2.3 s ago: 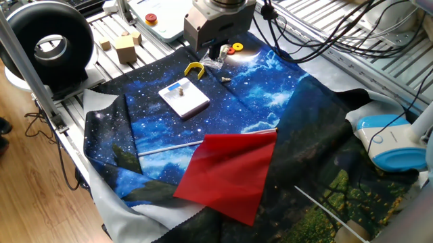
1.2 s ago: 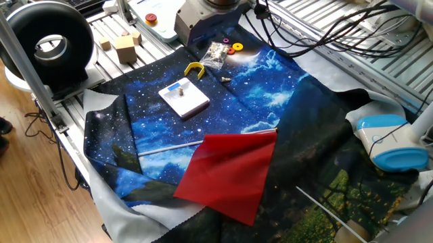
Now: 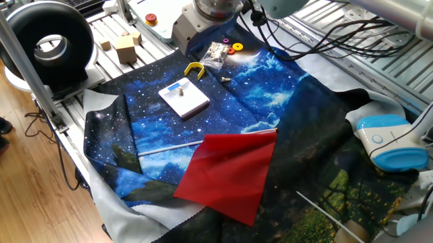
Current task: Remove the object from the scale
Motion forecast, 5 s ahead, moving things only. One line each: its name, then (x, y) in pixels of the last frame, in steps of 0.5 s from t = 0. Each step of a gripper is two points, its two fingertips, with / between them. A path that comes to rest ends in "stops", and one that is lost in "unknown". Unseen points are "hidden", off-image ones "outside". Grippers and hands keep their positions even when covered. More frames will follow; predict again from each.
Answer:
gripper: (197, 50)/(199, 49) (198, 53)/(200, 52) (200, 55)/(202, 54) (202, 53)/(204, 52) (201, 54)/(203, 53) (200, 54)/(202, 53) (193, 48)/(195, 47) (181, 38)/(183, 37) (184, 52)/(186, 51) (192, 61)/(194, 60) (191, 65)/(193, 64)

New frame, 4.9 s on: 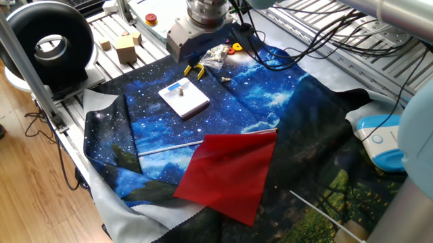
gripper: (191, 65)/(194, 64) (187, 57)/(189, 56) (181, 57)/(184, 56) (174, 73)/(176, 72) (172, 86)/(178, 83) (181, 88)/(187, 85) (180, 89)/(186, 86) (177, 91)/(183, 88) stops

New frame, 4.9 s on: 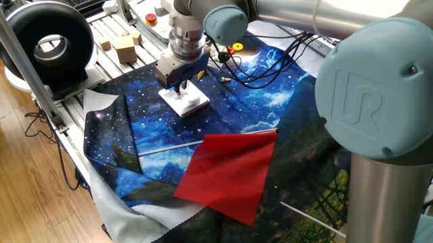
small metal fitting: (179, 94) (179, 94) (179, 94) (179, 94) (179, 93) (179, 93) (182, 89) (185, 85) (198, 79) (210, 77) (223, 76)
gripper: (176, 91)/(182, 88) (176, 91)/(182, 88) (175, 90)/(181, 87) (173, 90)/(179, 87) (176, 89)/(177, 88) (176, 89)/(178, 88) (177, 87)/(179, 86) (182, 82)/(184, 81) (194, 76)/(195, 75) (209, 74)/(210, 73) (219, 73)/(221, 72)

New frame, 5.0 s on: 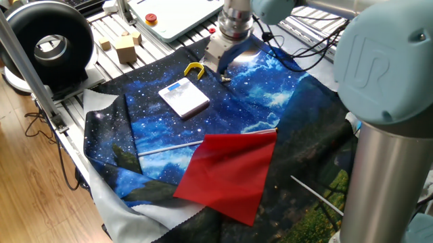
small metal fitting: (223, 76) (229, 77) (235, 79) (238, 80) stops
gripper: (220, 73)/(222, 72) (229, 74)/(230, 73) (233, 78)/(234, 77) (234, 80)/(235, 79) (234, 81)/(236, 80) (235, 82)/(237, 80) (233, 84)/(238, 79) (233, 82)/(240, 74) (231, 70)/(235, 67) (213, 63)/(217, 60) (195, 72)/(197, 70)

